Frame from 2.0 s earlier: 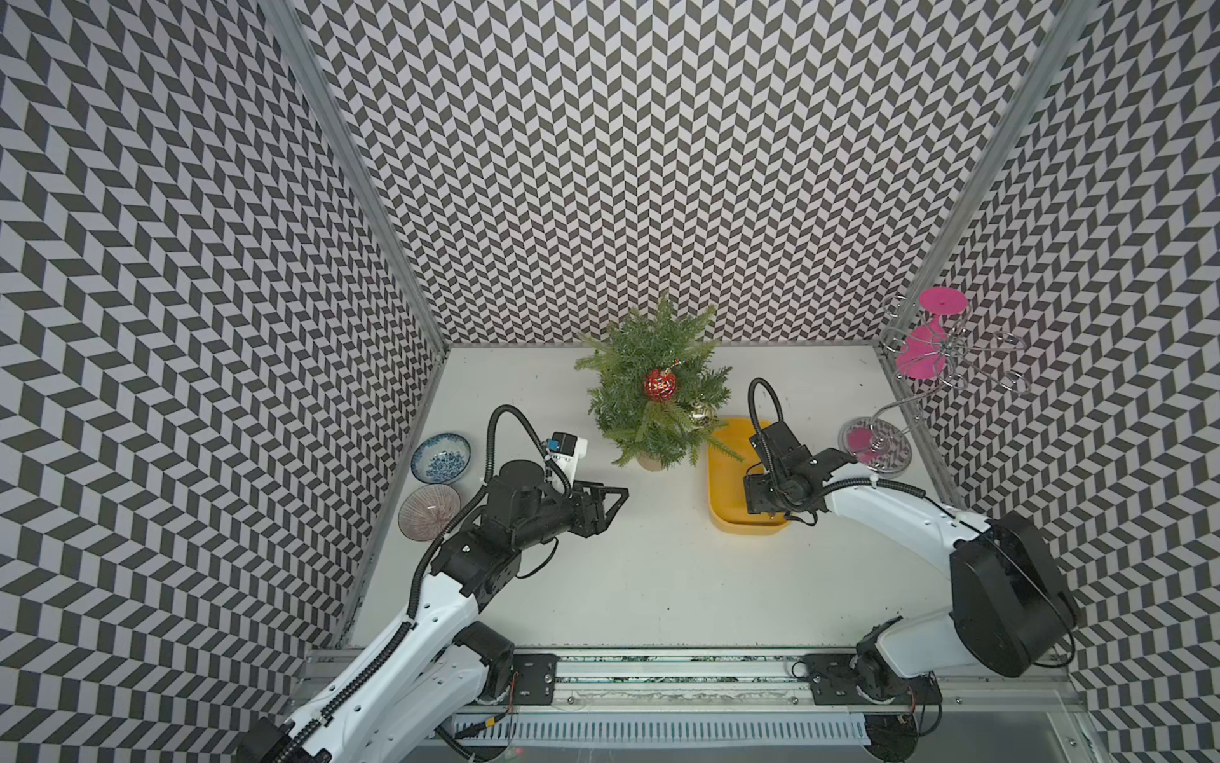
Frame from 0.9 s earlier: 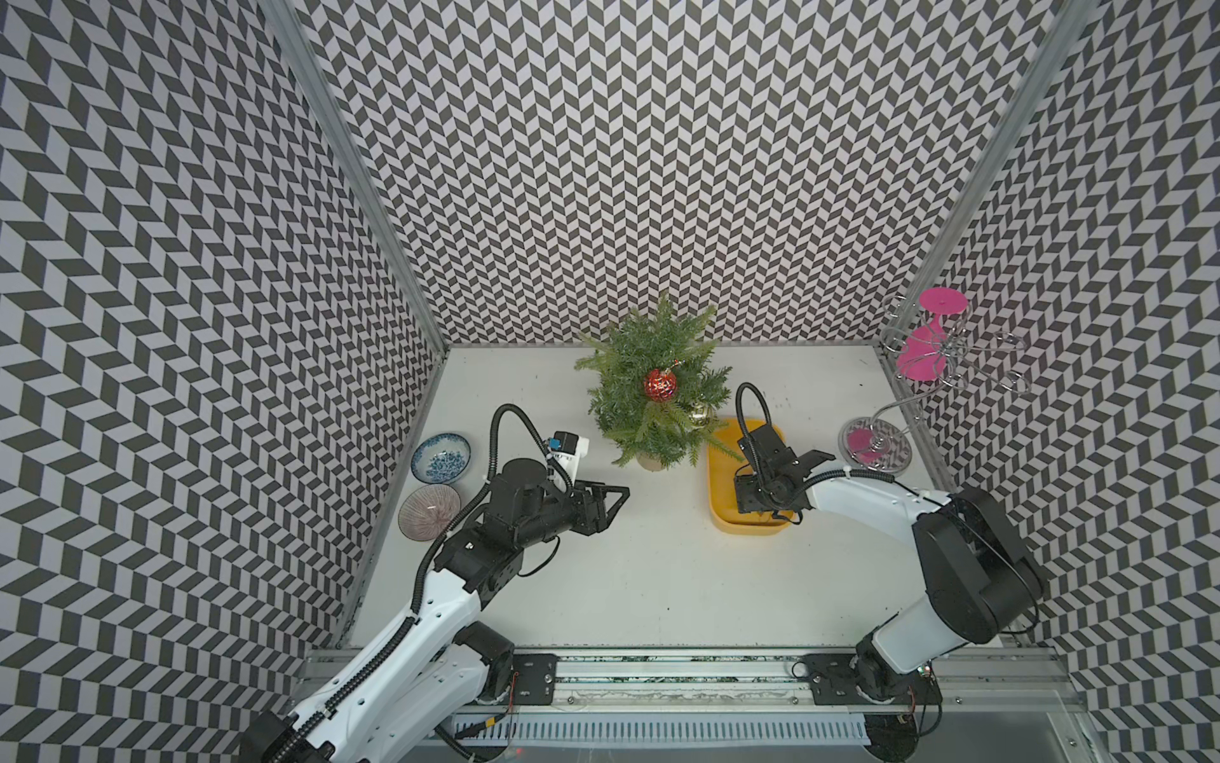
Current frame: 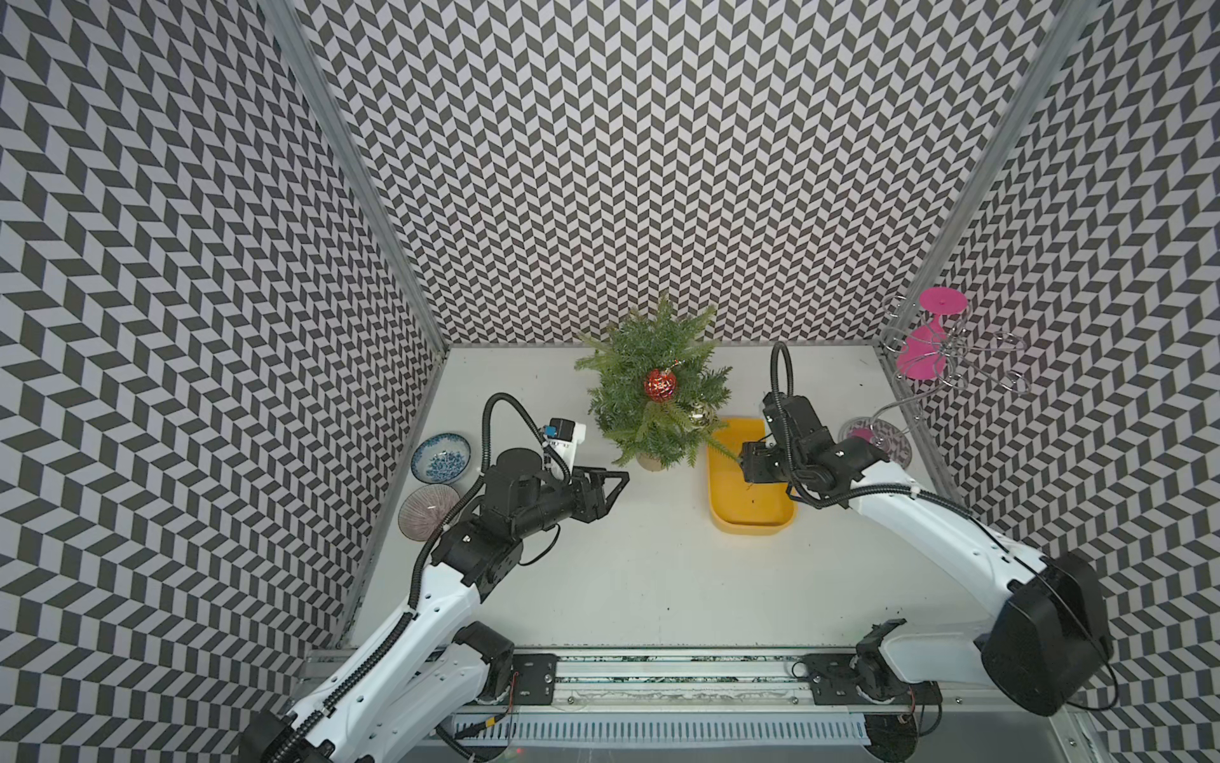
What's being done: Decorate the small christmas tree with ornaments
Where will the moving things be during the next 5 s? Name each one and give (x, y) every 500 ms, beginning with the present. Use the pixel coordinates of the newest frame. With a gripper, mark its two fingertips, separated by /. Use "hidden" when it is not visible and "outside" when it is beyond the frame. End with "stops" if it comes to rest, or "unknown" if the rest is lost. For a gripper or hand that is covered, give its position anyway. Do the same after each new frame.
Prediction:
green ball ornament: (761, 456) (757, 423) (730, 391) (700, 402) (680, 413) (677, 414) (677, 414) (679, 412) (682, 406) stops
left gripper: (629, 473)/(627, 483) (627, 448)/(625, 458) (625, 429)/(621, 443) (670, 442)/(666, 459) (673, 439)/(669, 456) (669, 443)/(667, 454) (668, 444)/(666, 450) (663, 444)/(661, 449) (658, 441)/(656, 447) stops
right gripper: (745, 446)/(745, 475) (740, 420)/(755, 443) (717, 387)/(726, 412) (695, 391)/(691, 416) (680, 402)/(669, 425) (677, 402)/(665, 425) (677, 402)/(666, 425) (679, 400)/(669, 423) (682, 395)/(673, 418) stops

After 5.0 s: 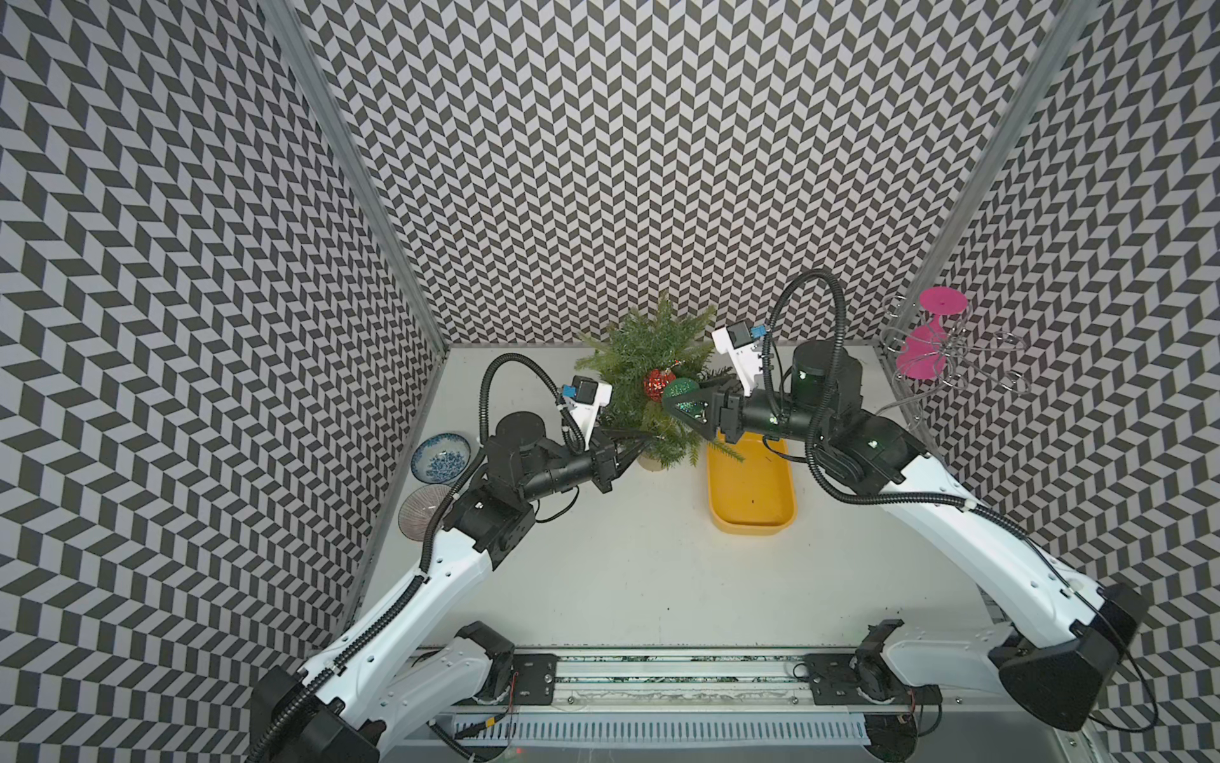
left gripper: (652, 437)/(650, 443) (650, 435)/(648, 440) (652, 431)/(650, 437) (648, 432)/(646, 438) (646, 425)/(646, 431) (656, 420)/(655, 429) (669, 414)/(665, 428) stops

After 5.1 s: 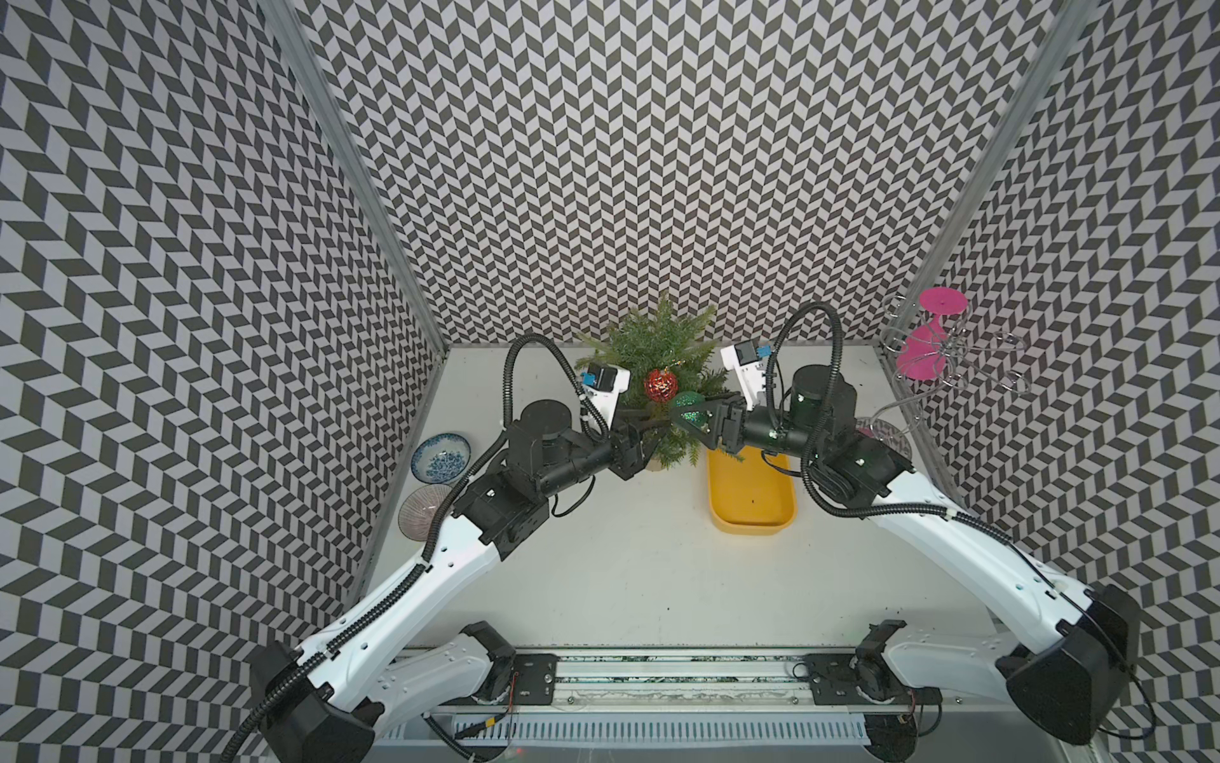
green ball ornament: (688, 408) (688, 409) (688, 412) (683, 428) (666, 456) (660, 457) stops
left gripper: (675, 416)/(671, 425) (672, 415)/(669, 424) (662, 412)/(660, 419) (663, 410)/(660, 417) (662, 409)/(661, 418) (649, 410)/(655, 426) (612, 409)/(615, 436) (574, 408)/(575, 446) (532, 425)/(549, 457) (525, 428)/(542, 463) (522, 431)/(538, 469)
right gripper: (688, 399)/(681, 420) (688, 399)/(681, 420) (687, 403)/(680, 424) (684, 413)/(676, 431) (690, 414)/(675, 431) (703, 415)/(692, 433) (739, 411)/(735, 439) (774, 407)/(778, 445) (805, 434)/(798, 468) (815, 430)/(801, 465) (822, 430)/(804, 467)

